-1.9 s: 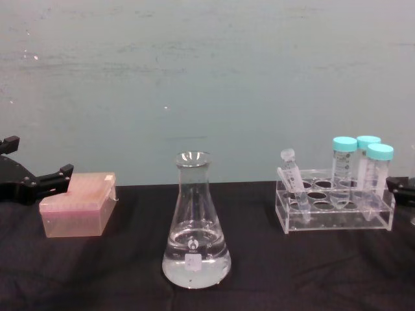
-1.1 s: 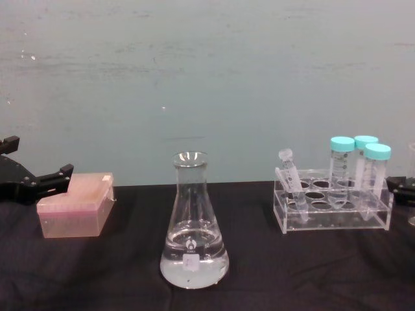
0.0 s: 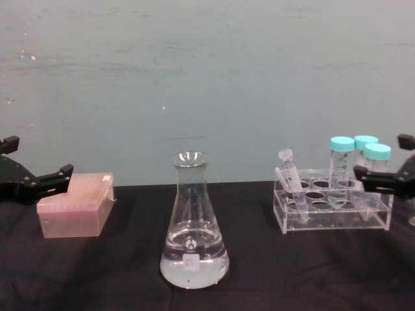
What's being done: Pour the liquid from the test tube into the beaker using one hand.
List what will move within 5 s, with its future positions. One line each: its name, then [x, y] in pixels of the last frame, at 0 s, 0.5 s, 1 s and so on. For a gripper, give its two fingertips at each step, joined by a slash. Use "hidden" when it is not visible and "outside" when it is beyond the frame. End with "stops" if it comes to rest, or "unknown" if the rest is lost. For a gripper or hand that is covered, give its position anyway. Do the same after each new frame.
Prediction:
right gripper: [356, 172]/[400, 141] [327, 168]/[366, 138] [306, 167]/[341, 136] [293, 173]/[325, 144] [284, 176]/[314, 148] [276, 179]/[303, 151] [273, 179]/[301, 152] [274, 179]/[301, 152] [277, 177]/[300, 154] [280, 173]/[298, 157] [284, 170]/[295, 159]

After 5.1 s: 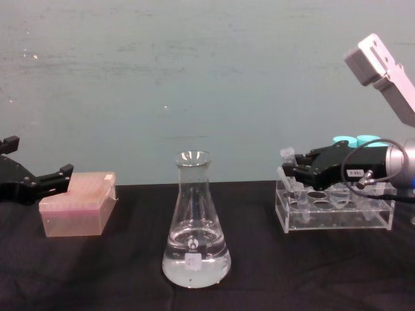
small clear plastic test tube: [297, 184] [298, 173] [299, 156] [300, 132] [297, 112] [282, 108] [265, 104] [250, 102] [245, 106] [239, 109] [237, 117]
right gripper: [285, 169]/[295, 160] [286, 157]/[297, 148] [288, 140]/[299, 131] [289, 117]/[301, 108] [286, 98]/[298, 88] [268, 97]/[280, 84] [249, 96]/[261, 81] [233, 96]/[243, 80] [226, 104]/[234, 86] [219, 111]/[225, 92] [216, 122]/[221, 103]

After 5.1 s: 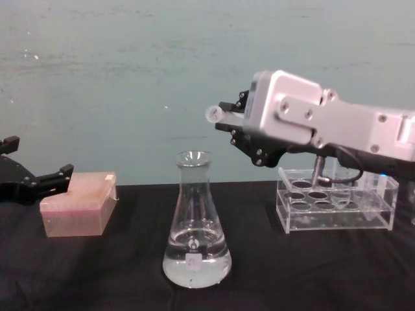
small clear plastic test tube: [238, 120] [234, 126] [233, 128] [229, 127] [225, 125] [222, 124] [220, 124] [222, 124] [222, 123] [225, 120] [241, 114]
right gripper: [217, 126]/[221, 106] [214, 133]/[216, 114] [213, 137]/[215, 117] [211, 138]/[211, 118] [208, 138]/[207, 118] [205, 137]/[203, 117] [204, 137]/[202, 118] [207, 138]/[204, 118] [207, 137]/[203, 118] [209, 133]/[206, 114] [220, 119]/[224, 101]

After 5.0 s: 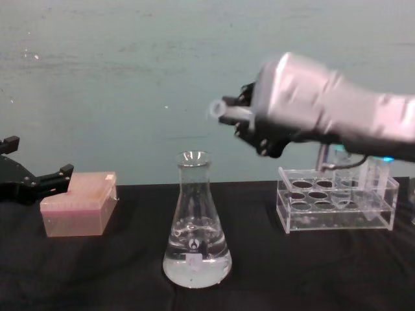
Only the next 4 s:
small clear plastic test tube: [241, 114] [272, 118] [303, 121] [310, 127] [302, 140] [296, 150] [295, 160] [295, 170] [296, 180]
right gripper: [220, 119]/[224, 101] [255, 113]/[262, 99] [290, 106]/[300, 97] [299, 107]/[311, 100] [291, 119]/[303, 112] [286, 130]/[298, 123] [283, 137]/[296, 129] [282, 142]/[295, 133] [280, 147]/[295, 137]

